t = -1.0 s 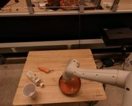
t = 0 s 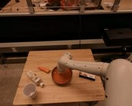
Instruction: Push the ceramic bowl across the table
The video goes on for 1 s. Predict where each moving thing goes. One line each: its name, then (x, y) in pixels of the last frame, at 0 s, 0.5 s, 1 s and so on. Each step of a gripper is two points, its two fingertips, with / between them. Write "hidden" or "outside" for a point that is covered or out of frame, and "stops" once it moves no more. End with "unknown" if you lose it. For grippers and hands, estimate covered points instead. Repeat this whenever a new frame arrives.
orange-brown ceramic bowl: (62, 75) (60, 71) (57, 67)
orange carrot: (44, 70) (44, 68) (41, 67)
robot's right gripper: (58, 71)/(58, 71) (55, 64)/(54, 63) (51, 61)/(51, 61)

